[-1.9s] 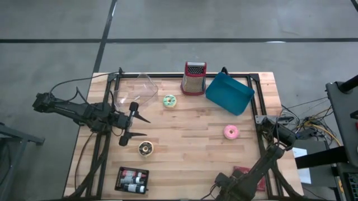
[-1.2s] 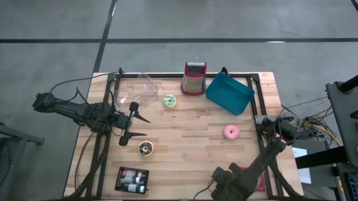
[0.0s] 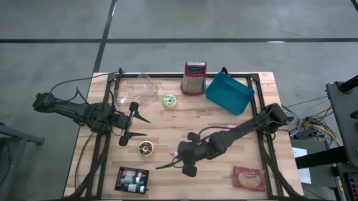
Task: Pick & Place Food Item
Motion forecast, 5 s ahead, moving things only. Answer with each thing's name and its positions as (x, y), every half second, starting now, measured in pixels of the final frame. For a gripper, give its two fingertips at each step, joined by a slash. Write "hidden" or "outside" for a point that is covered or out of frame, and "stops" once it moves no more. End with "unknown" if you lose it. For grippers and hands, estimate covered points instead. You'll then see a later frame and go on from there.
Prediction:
pink paint bottle: (180, 155) (172, 154) (174, 150) (177, 145) (177, 141) (163, 142) (162, 142) (158, 136) stops
robot's left gripper: (151, 123)/(147, 135) (151, 123)/(147, 135) (151, 123)/(148, 135) (151, 123)/(148, 135) (151, 130)/(146, 142) (163, 135)/(157, 146) (163, 128)/(160, 140) stops
robot's right gripper: (180, 158)/(181, 153) (172, 157)/(173, 151) (170, 147)/(172, 141) (181, 142)/(185, 138) (175, 146)/(178, 140) (161, 145)/(163, 139) (161, 143)/(163, 137) (157, 137)/(158, 131) stops

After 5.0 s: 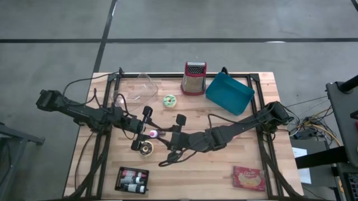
robot's right gripper: (156, 136)/(158, 130) (156, 137)/(158, 130) (156, 140)/(159, 128) (155, 141)/(159, 126) (155, 142)/(159, 126) (160, 149)/(163, 132) (171, 159)/(173, 141) (177, 156)/(180, 140) (182, 148)/(187, 133) (181, 152)/(186, 137) (179, 146)/(182, 132)

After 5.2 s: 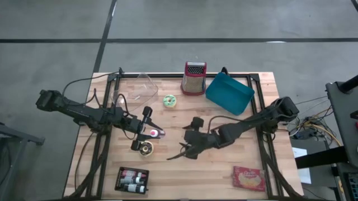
pink paint bottle: (157, 133) (157, 133) (157, 133) (157, 133) (156, 134) (156, 135) (156, 135) (156, 136) (144, 142) (139, 149) (134, 158)
robot's left gripper: (163, 131)/(160, 138) (163, 131)/(160, 138) (162, 131)/(160, 138) (161, 130)/(160, 136) (157, 136)/(156, 142) (157, 136)/(156, 142) (157, 136)/(156, 142) (156, 137)/(155, 143) (142, 143)/(142, 148) (137, 151)/(138, 155) (131, 158)/(132, 163)
robot's right gripper: (180, 143)/(183, 129) (193, 132)/(196, 118) (204, 132)/(206, 118) stops

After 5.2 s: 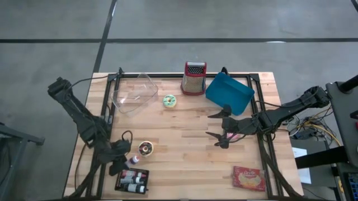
pink paint bottle: (131, 162) (130, 169) (130, 172) stops
robot's left gripper: (129, 164)/(128, 169) (126, 172)/(125, 178) (127, 172)/(126, 178) (127, 171)/(126, 178) (127, 170)/(126, 179) (128, 169)/(126, 181) (127, 168)/(126, 180) (136, 152)/(134, 165) (139, 135)/(139, 149) (141, 130)/(142, 145) (141, 125)/(145, 138)

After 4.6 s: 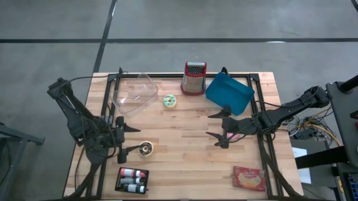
robot's left gripper: (141, 131)/(143, 145) (142, 122)/(147, 135) (144, 119)/(150, 130) (143, 123)/(149, 131) (140, 132)/(145, 140) (139, 135)/(144, 142) (138, 139)/(144, 146) (140, 141)/(145, 148) (140, 141)/(145, 148) stops

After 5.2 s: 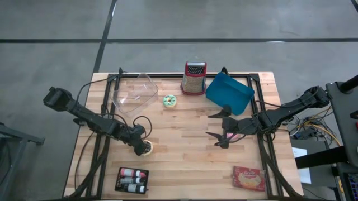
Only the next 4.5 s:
chocolate frosted donut: (145, 148) (146, 147) (148, 139) (147, 122) (140, 110) (132, 100) (125, 90) (126, 91) (127, 91) (129, 94)
robot's left gripper: (142, 143)/(145, 146) (143, 143)/(145, 146) (145, 137)/(147, 140) (145, 116)/(147, 119) (133, 104)/(137, 106) (126, 95)/(130, 97) (119, 89)/(123, 90) (120, 89)/(125, 90) (121, 90)/(126, 91) (125, 93)/(129, 95)

